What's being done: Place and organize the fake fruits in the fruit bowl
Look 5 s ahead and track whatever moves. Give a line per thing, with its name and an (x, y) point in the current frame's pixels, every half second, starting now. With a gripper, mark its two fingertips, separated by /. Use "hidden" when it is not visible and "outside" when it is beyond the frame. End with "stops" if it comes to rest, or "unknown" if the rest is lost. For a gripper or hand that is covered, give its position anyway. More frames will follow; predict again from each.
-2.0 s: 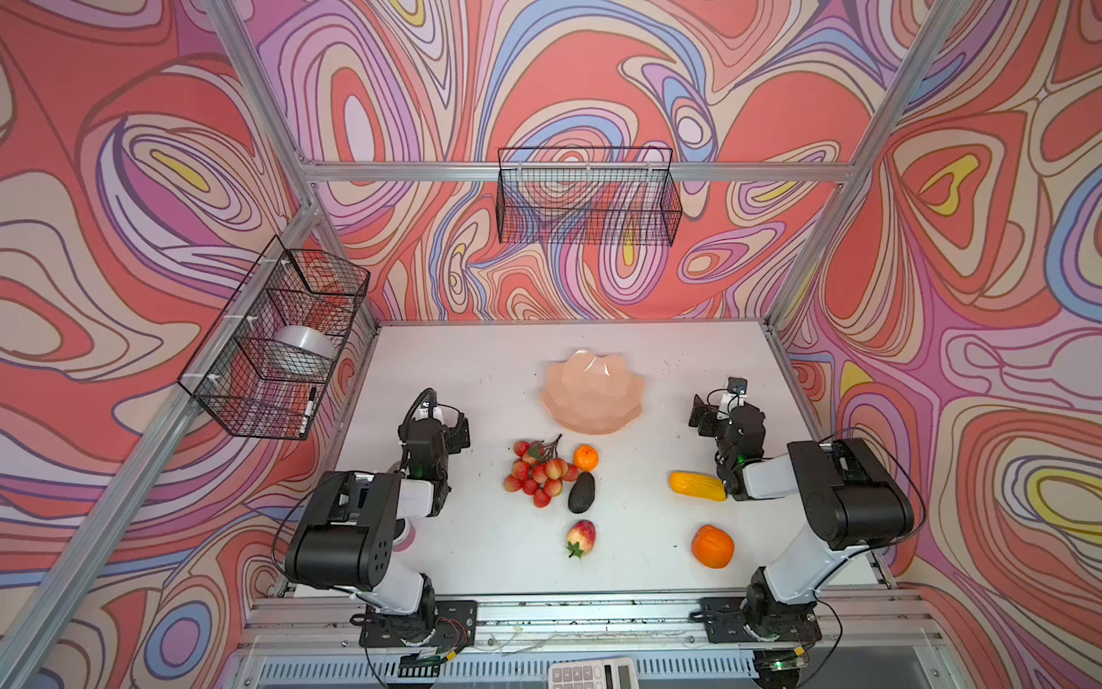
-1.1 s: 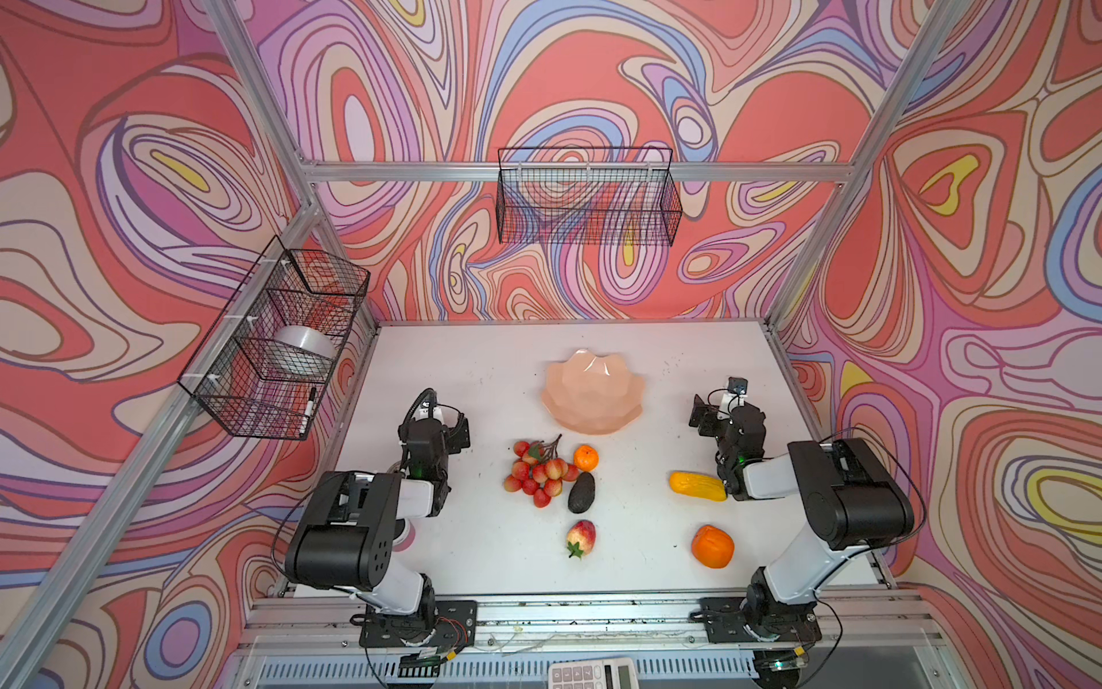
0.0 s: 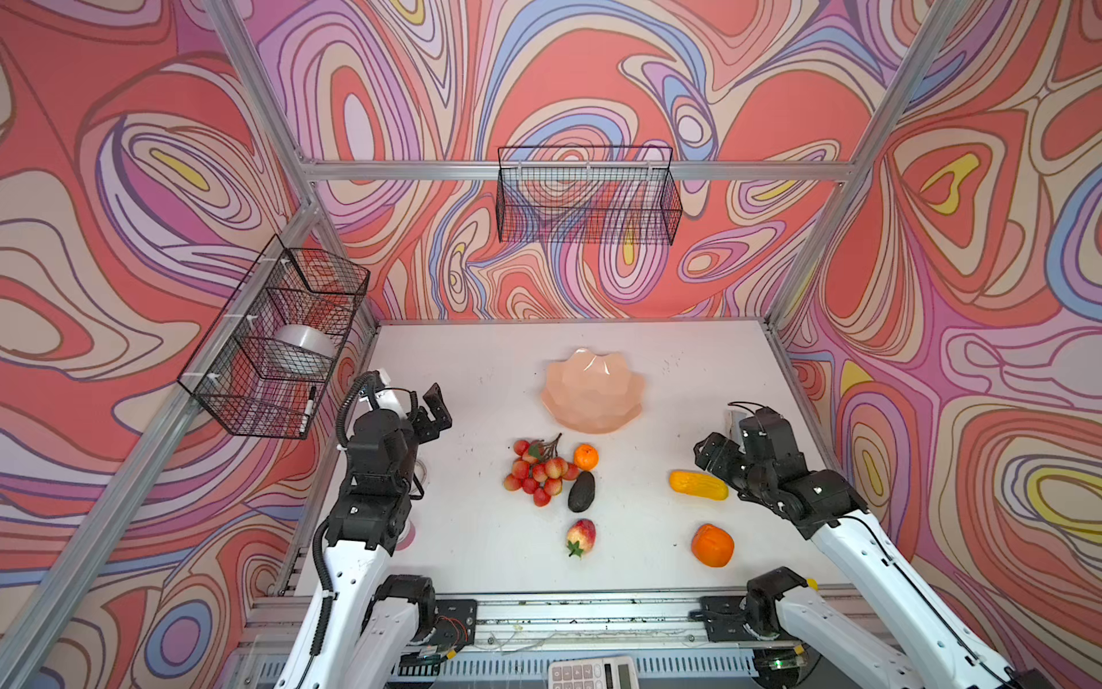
large orange: (713, 546) (713, 546) (708, 546) hidden hidden (585, 396) stops
red-yellow peach with leaf: (580, 537) (580, 537) (580, 537) (580, 537) (580, 537) (580, 537) (580, 537) (580, 537) (580, 537) hidden (575, 456)
robot's left gripper: (387, 403)/(435, 388) (383, 405)/(432, 389) (382, 405)/(431, 389) (382, 405)/(431, 389) (383, 406)/(432, 390) (399, 410)/(442, 397) (456, 455)/(490, 451) (532, 514)/(567, 526) (557, 528)/(593, 545) (576, 529)/(594, 538) (541, 414)/(560, 417)
robot's right gripper: (697, 448)/(730, 469) (704, 502)/(745, 530) (692, 528)/(726, 553) (668, 504)/(695, 517) (582, 388)/(608, 391) (573, 395)/(595, 395) (575, 377)/(611, 379) (638, 394)/(677, 407) (653, 417)/(691, 433) stops

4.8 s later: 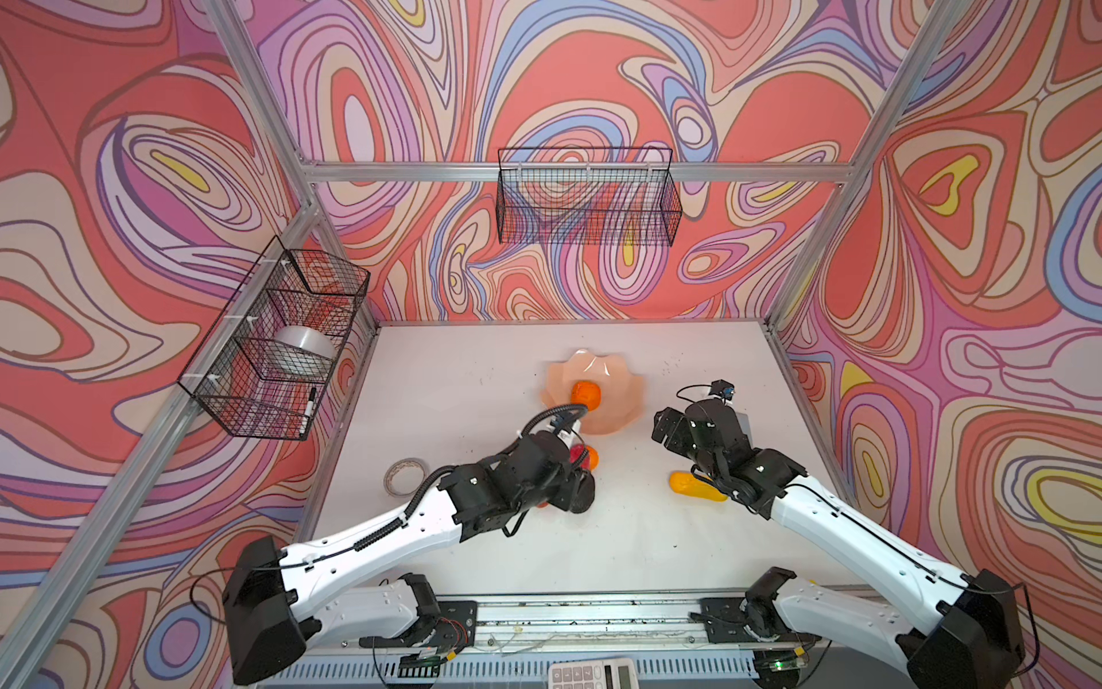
red-yellow peach with leaf: (575, 456) hidden hidden (563, 396) stops
small orange: (585, 456) (585, 456) (585, 456) (585, 456) (585, 456) hidden hidden hidden hidden (610, 400) (610, 400)
robot's left gripper: (565, 464)/(585, 472) (555, 387)/(573, 389) (553, 385)/(575, 387) (543, 378)/(573, 379) (437, 413)/(484, 403) (403, 473)/(449, 456) (413, 473)/(459, 458) (429, 470)/(473, 457) (462, 467)/(500, 464) (489, 471)/(521, 471) (544, 490)/(573, 501)
robot's right gripper: (657, 415)/(695, 431) (658, 422)/(695, 439) (660, 421)/(698, 438) (650, 419)/(687, 432) (585, 453)/(622, 458) (563, 445)/(595, 450) (598, 456)/(616, 460) (629, 386)/(648, 391) (606, 394)/(623, 396) (599, 387)/(626, 391) (639, 394)/(673, 404)

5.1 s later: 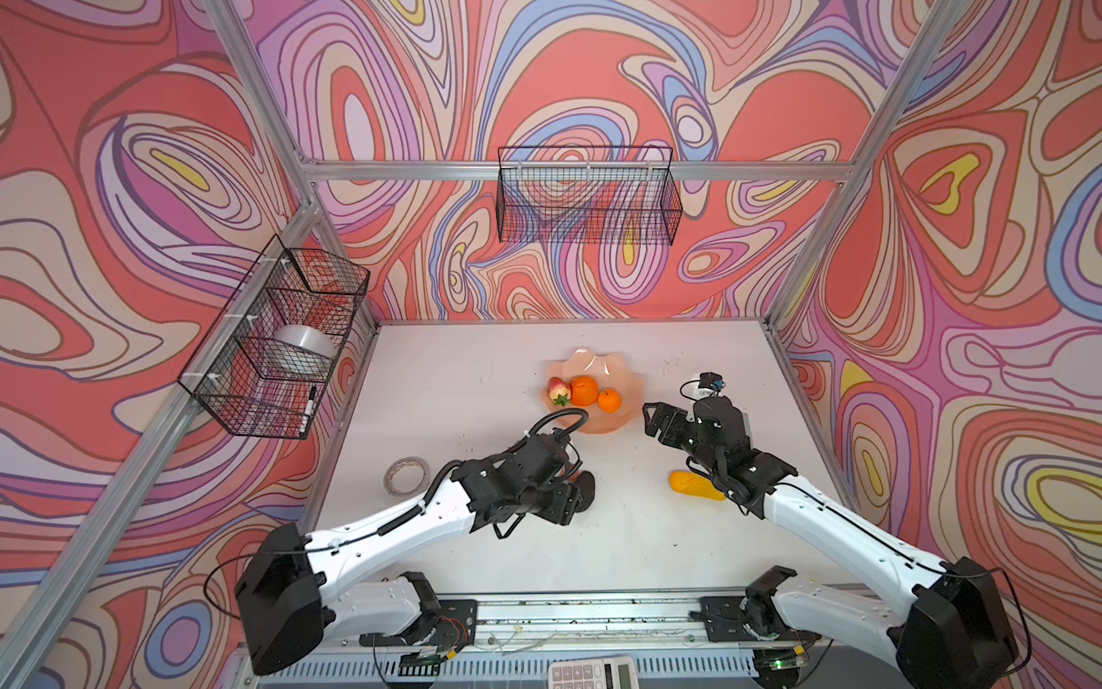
dark avocado: (582, 493) (582, 493) (582, 493) hidden hidden hidden (594, 408) stops
robot's left gripper: (549, 491)/(578, 503) (571, 479)/(601, 490) (572, 493)/(591, 500) (597, 421)/(613, 429) (594, 409)/(609, 417) (595, 406)/(609, 415) (587, 395)/(613, 411) (533, 351)/(576, 367) (430, 398)/(487, 408) (401, 410)/(461, 416) (416, 411)/(473, 420)
robot's right gripper: (644, 407)/(678, 417) (655, 415)/(689, 427) (660, 418)/(695, 430) (663, 419)/(698, 431) (678, 424)/(713, 437) (679, 429)/(715, 443) (684, 440)/(721, 464) (686, 464)/(719, 495) (679, 471)/(710, 503) (675, 466)/(703, 498) (675, 468)/(688, 480)

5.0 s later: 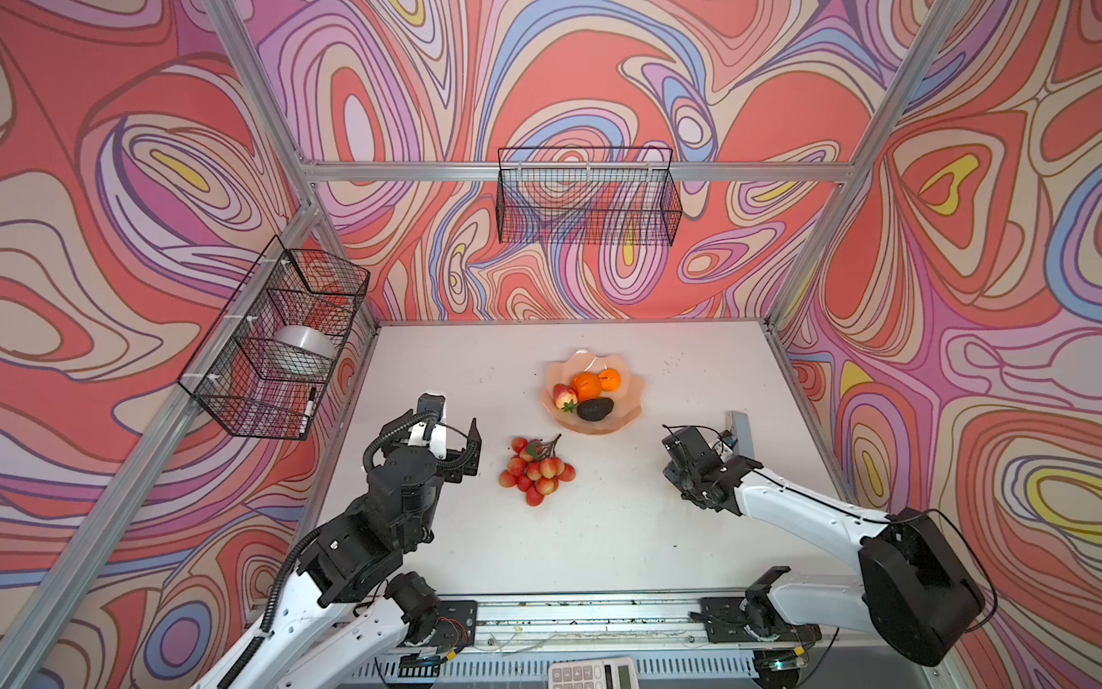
bunch of red berries: (537, 470) (537, 470) (537, 470) (537, 470) (537, 472) (540, 486) (539, 491) (539, 491) (539, 491) (542, 502) (542, 492)
robot's left gripper: (416, 411)/(473, 420) (433, 417)/(487, 428) (461, 436)/(507, 448) (504, 431)/(540, 444) (525, 449)/(549, 458) (508, 481)/(528, 487) (528, 435)/(555, 447) (563, 451)/(584, 471) (563, 457)/(581, 478) (565, 475)/(568, 478) (558, 459)/(559, 460)
robot's right gripper: (675, 468)/(688, 480) (616, 403)/(632, 407) (606, 396)/(620, 398) (602, 392)/(620, 395) (610, 373)/(638, 379) (632, 374)/(662, 383) (643, 388)/(680, 400) (666, 405)/(701, 417) (674, 412)/(709, 425) stops

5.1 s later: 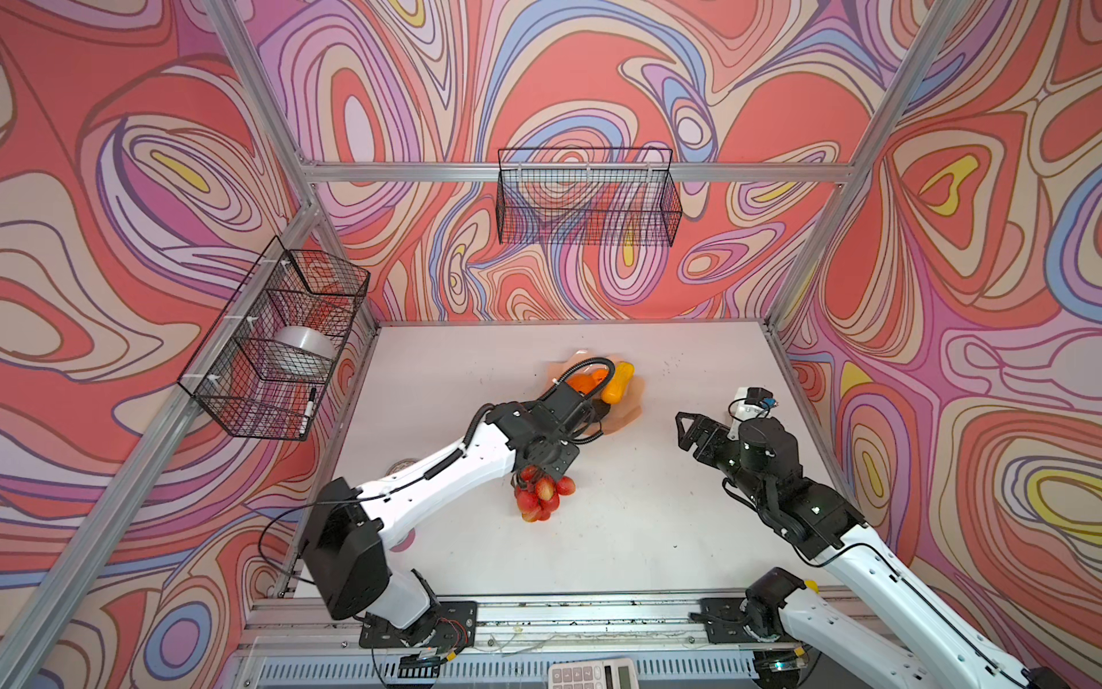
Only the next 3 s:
bunch of red berries: (542, 489) (558, 424) (575, 402) stops
robot's left gripper: (554, 450)/(555, 451) (569, 383)/(570, 384) (592, 362)/(593, 363) (585, 365)/(599, 374) (542, 328)/(586, 344) (394, 399)/(442, 391) (416, 431)/(458, 427)
robot's right gripper: (679, 415)/(714, 430) (682, 416)/(717, 432) (702, 424)/(737, 442) (701, 428)/(737, 446) (682, 404)/(723, 418) (729, 415)/(768, 433) (712, 403)/(751, 413)

